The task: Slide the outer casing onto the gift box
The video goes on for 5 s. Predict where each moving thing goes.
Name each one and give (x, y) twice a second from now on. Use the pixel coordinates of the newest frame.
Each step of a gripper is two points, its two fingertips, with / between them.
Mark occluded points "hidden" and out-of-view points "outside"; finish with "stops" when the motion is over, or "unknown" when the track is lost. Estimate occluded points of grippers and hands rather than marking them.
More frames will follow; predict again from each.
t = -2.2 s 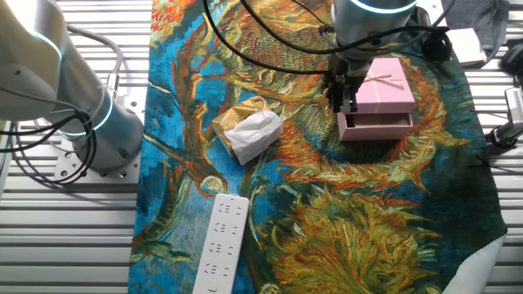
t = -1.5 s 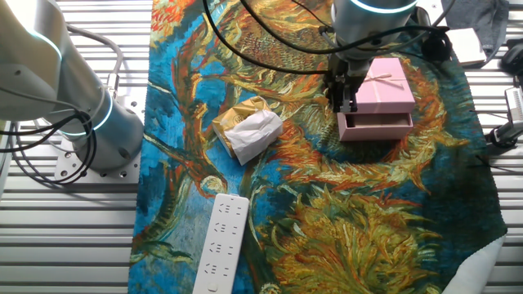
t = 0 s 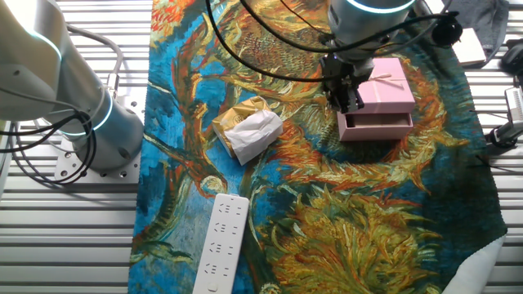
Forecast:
gripper: (332, 107)/(332, 107) (333, 106)/(333, 106) (332, 106)/(332, 106) (333, 106)/(333, 106) (351, 80)/(351, 80) (368, 50)/(368, 50) (367, 39)/(367, 39) (364, 36)/(364, 36) (362, 39)/(362, 39) (360, 45)/(360, 45) (364, 56)/(364, 56)

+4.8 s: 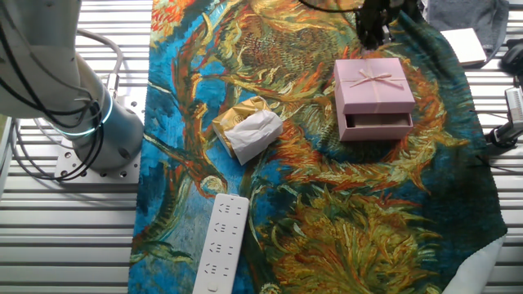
pink gift box casing with ribbon bow: (374, 86) (374, 86) (374, 86) (374, 86) (375, 94) (376, 103) stops
gripper: (364, 54)/(364, 54) (364, 57)/(364, 57) (363, 54)/(363, 54) (361, 56)/(361, 56) (364, 61)/(364, 61) (368, 67)/(368, 67) (369, 69)/(369, 69) (373, 63)/(373, 63) (377, 71)/(377, 71) (375, 83)/(375, 83) (374, 84)/(374, 84)

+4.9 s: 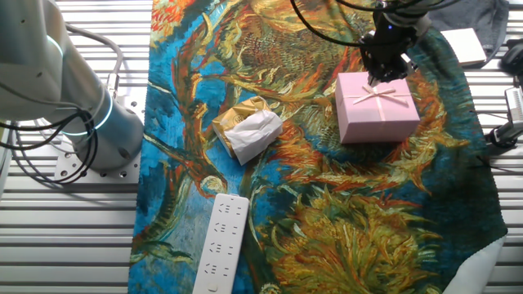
gripper: (374, 84)/(374, 84) (373, 84)/(373, 84) (373, 84)/(373, 84) (374, 86)/(374, 86) (381, 100)/(381, 100) (389, 112)/(389, 112) (391, 119)/(391, 119) stops

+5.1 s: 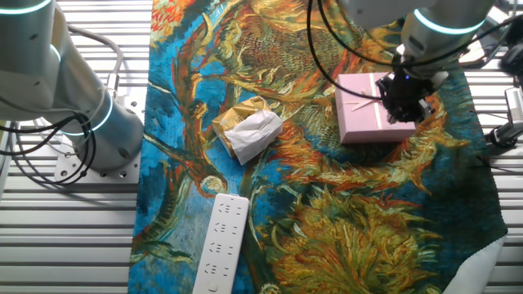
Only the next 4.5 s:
gripper: (392, 122)/(392, 122) (393, 106)/(393, 106) (387, 97)/(387, 97) (388, 97)/(388, 97) (388, 97)/(388, 97) (387, 97)/(387, 97) (388, 98)/(388, 98) (403, 121)/(403, 121) (417, 149)/(417, 149) (418, 159)/(418, 159)

